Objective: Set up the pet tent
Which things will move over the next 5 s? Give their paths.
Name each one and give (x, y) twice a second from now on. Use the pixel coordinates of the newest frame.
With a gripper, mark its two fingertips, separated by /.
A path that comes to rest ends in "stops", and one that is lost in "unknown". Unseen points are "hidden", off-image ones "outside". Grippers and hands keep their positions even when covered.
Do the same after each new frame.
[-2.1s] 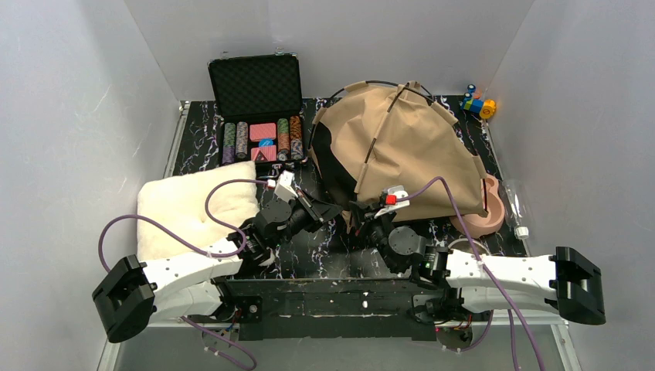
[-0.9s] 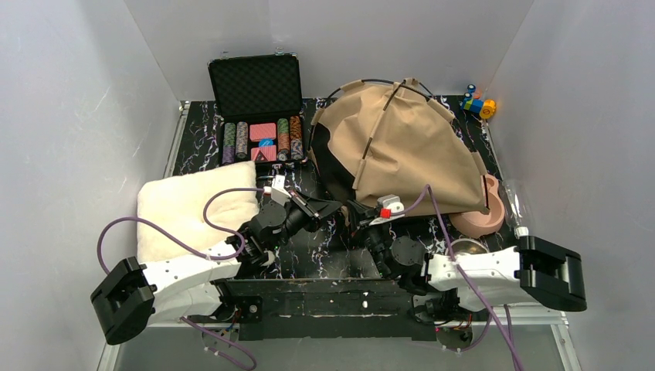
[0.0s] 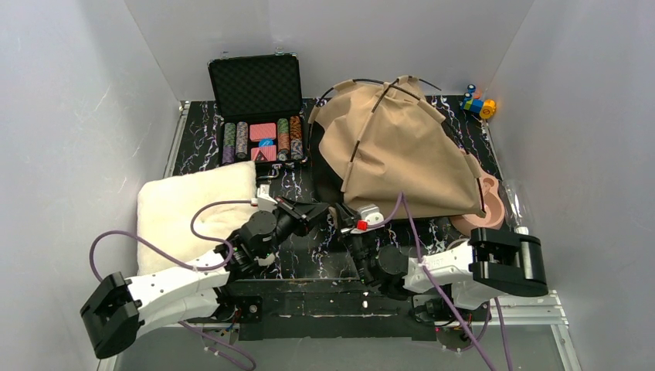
tan fabric pet tent: (394, 151) (373, 166) (354, 164) (345, 159) (346, 156) (347, 142) (343, 148) (342, 148) (342, 141) (340, 136) (320, 142)
robot's left gripper: (327, 204)/(327, 204) (298, 204)/(298, 204) (273, 176)/(273, 176) (226, 147)/(256, 140) (218, 168)/(249, 163) (204, 167)/(237, 160) (238, 162)/(267, 164) (319, 173)/(341, 186) (341, 172)/(341, 172) (282, 159)/(282, 159) (271, 163)/(271, 163)
robot's right gripper: (339, 203)/(342, 202) (319, 238)/(340, 222) (334, 200)/(362, 186) (389, 182)/(420, 178) (394, 185)/(394, 185) (356, 163)/(357, 163) (311, 169)/(340, 160) (392, 149)/(421, 149) (413, 167)/(443, 167) (419, 172)/(449, 166) (396, 193)/(421, 183)

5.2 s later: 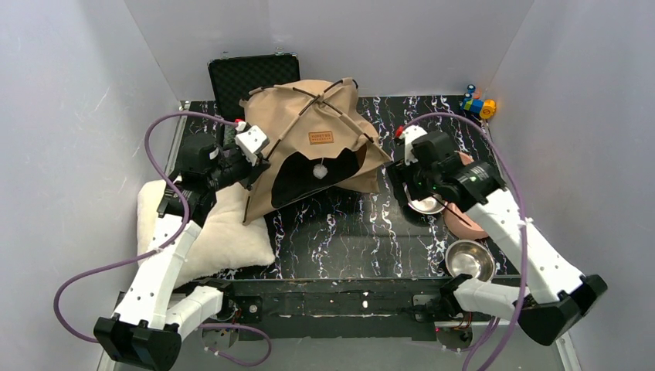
tan fabric pet tent: (313, 143) (313, 135) (317, 110) (342, 110) (370, 117) (368, 123) (368, 125) (369, 125) (369, 127) (369, 130) (368, 134)
pink double pet bowl: (467, 195) (459, 200) (439, 217) stops
steel bowl: (426, 195) (417, 198) (392, 208) stops
steel bowl: (469, 260) (472, 262) (482, 266) stops
robot's left gripper: (270, 163)/(270, 163) (267, 161)/(267, 161) (270, 122)/(270, 123) (293, 115)/(293, 116) (290, 118)/(312, 136) (310, 178)/(330, 187) (355, 187)/(374, 201) (362, 181)/(379, 192) (374, 191)/(374, 191) (373, 204)/(373, 204) (371, 228)/(371, 228)
robot's right gripper: (395, 194)/(420, 183) (408, 183)/(414, 181) (404, 164)/(405, 164) (428, 172)/(429, 171) (389, 195)/(390, 195) (347, 195)/(370, 196) (364, 213)/(387, 214) (376, 228)/(381, 228) (379, 228)/(379, 228) (379, 224)/(380, 224) (376, 196)/(376, 196)

